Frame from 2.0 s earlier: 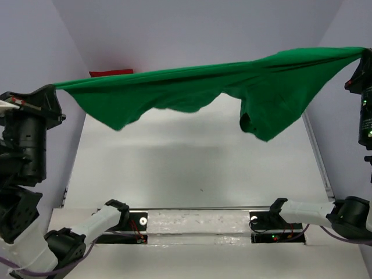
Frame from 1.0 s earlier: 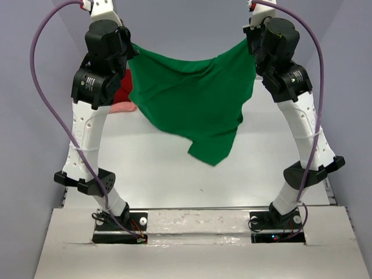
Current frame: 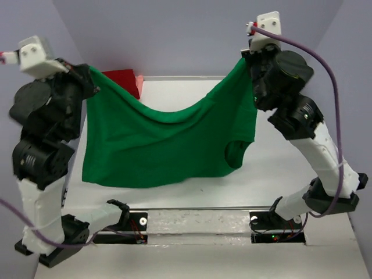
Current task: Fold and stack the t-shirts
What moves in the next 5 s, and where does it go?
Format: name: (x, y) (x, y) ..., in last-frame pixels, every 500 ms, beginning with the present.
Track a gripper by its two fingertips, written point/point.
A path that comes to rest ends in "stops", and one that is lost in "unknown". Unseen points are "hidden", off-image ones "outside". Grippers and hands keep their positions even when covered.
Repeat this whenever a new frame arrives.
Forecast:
green t-shirt: (172, 137) (193, 100) (209, 70) (201, 96) (201, 112) (203, 116) (196, 118) (189, 120) (194, 112) (202, 97) (201, 109)
robot's left gripper: (91, 62)/(91, 62) (136, 32)/(136, 32) (120, 44)/(120, 44) (140, 119)/(140, 119) (133, 116)/(133, 116) (128, 104)/(128, 104) (104, 55)/(104, 55) (68, 76)/(68, 76) (110, 69)/(110, 69) (141, 39)/(141, 39) (118, 46)/(118, 46)
robot's right gripper: (259, 41)/(259, 41) (263, 14)/(263, 14) (284, 22)/(284, 22) (245, 111)/(245, 111) (266, 112)/(266, 112) (275, 102)/(275, 102) (282, 33)/(282, 33) (333, 71)/(333, 71) (270, 74)/(270, 74) (255, 27)/(255, 27) (290, 28)/(290, 28)

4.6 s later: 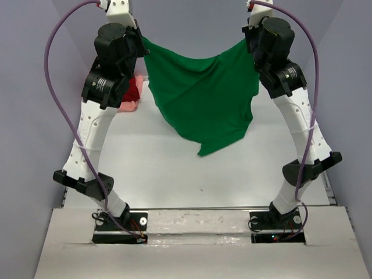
green t-shirt: (203, 94) (200, 113) (197, 132) (198, 112) (200, 86) (202, 100) (203, 124) (204, 111) (207, 77) (205, 95) (200, 127)
robot's left gripper: (139, 33)/(139, 33) (112, 53)/(112, 53) (91, 74)/(91, 74) (112, 68)/(112, 68) (117, 39)/(117, 39) (106, 58)/(106, 58) (84, 71)/(84, 71) (134, 34)/(134, 34) (134, 37)/(134, 37) (92, 49)/(92, 49) (93, 61)/(93, 61)
robot's right gripper: (256, 27)/(256, 27) (301, 33)/(301, 33) (309, 49)/(309, 49) (292, 30)/(292, 30) (286, 23)/(286, 23) (316, 33)/(316, 33) (344, 40)/(344, 40) outside (281, 19)/(281, 19) (325, 32)/(325, 32) (318, 38)/(318, 38)

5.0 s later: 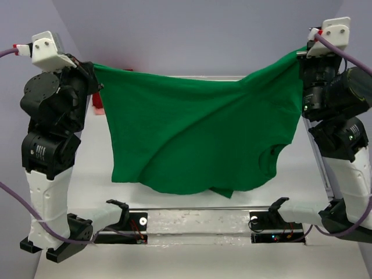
green t-shirt: (200, 127) (203, 101) (208, 81) (204, 114) (198, 146) (199, 130) (200, 121) (200, 120) (200, 115) (219, 107) (211, 111)
robot's left gripper: (93, 61)/(93, 61) (121, 36)/(121, 36) (126, 47)/(126, 47) (73, 68)/(73, 68) (129, 78)/(129, 78) (134, 81)/(134, 81) (140, 81)/(140, 81) (141, 76)/(141, 76) (137, 75)/(137, 75) (121, 55)/(121, 55) (90, 87)/(90, 87)
robot's right gripper: (318, 38)/(318, 38) (285, 14)/(285, 14) (289, 35)/(289, 35) (346, 49)/(346, 49) (274, 56)/(274, 56) (267, 66)/(267, 66) (258, 75)/(258, 75) (261, 73)/(261, 73) (262, 71)/(262, 71) (316, 54)/(316, 54) (338, 65)/(338, 65)

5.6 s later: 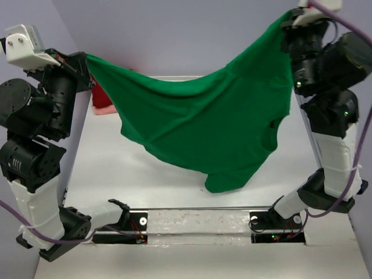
green t-shirt: (203, 113) (203, 78) (201, 101) (225, 115) (206, 110) (185, 87) (208, 83) (206, 121) (210, 101) (213, 69) (202, 84)
robot's left gripper: (87, 50)/(87, 50) (105, 39)/(105, 39) (49, 79)/(49, 79) (110, 65)/(110, 65) (120, 54)/(120, 54) (127, 25)/(127, 25) (127, 53)/(127, 53) (117, 55)/(117, 55) (151, 46)/(151, 46) (143, 32)/(143, 32) (145, 76)/(145, 76)
robot's right gripper: (295, 5)/(295, 5) outside (326, 30)/(326, 30) (339, 20)/(339, 20) (270, 26)/(270, 26) (284, 11)/(284, 11) (281, 34)/(281, 34) (295, 32)/(295, 32) (261, 20)/(261, 20) (271, 6)/(271, 6) (256, 68)/(256, 68)

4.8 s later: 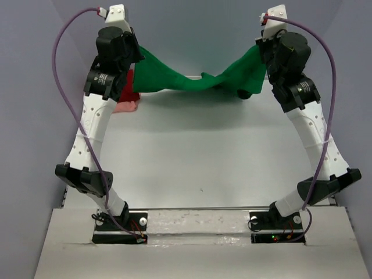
green t-shirt: (203, 77) (199, 100) (198, 116) (196, 120) (196, 123) (195, 125) (195, 124) stops
robot's left gripper: (138, 44)/(138, 44) (144, 107)/(144, 107) (144, 127)/(144, 127) (139, 132)/(139, 132) (135, 139)/(135, 139) (138, 152)/(138, 152) (143, 161)/(143, 161) (138, 155)/(138, 155) (126, 154)/(126, 154) (125, 145)/(125, 145) (128, 136)/(128, 136)
robot's right gripper: (269, 36)/(269, 36) (257, 93)/(257, 93) (253, 129)/(253, 129) (251, 138)/(251, 138) (255, 139)/(255, 139) (257, 133)/(257, 133) (256, 121)/(256, 121) (261, 116)/(261, 116) (263, 111)/(263, 111) (261, 109)/(261, 109) (258, 109)/(258, 109)

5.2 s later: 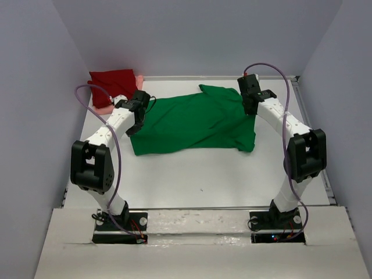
robot's left gripper: (129, 134)/(129, 134) (131, 131)/(131, 131) (133, 128)/(133, 128) (134, 130)/(134, 130) (136, 125)/(136, 125) (132, 129)/(138, 128) (120, 127)/(132, 123) (130, 141)/(143, 137) (132, 142)/(145, 138) (132, 142)/(145, 138) (132, 137)/(145, 133)
robot's right gripper: (257, 111)/(257, 111) (258, 111)/(258, 111) (256, 112)/(256, 112) (256, 111)/(256, 111) (256, 110)/(256, 110) (249, 112)/(261, 111) (251, 114)/(267, 114) (243, 145)/(257, 148) (242, 144)/(256, 148) (243, 133)/(258, 136) (245, 112)/(256, 115)

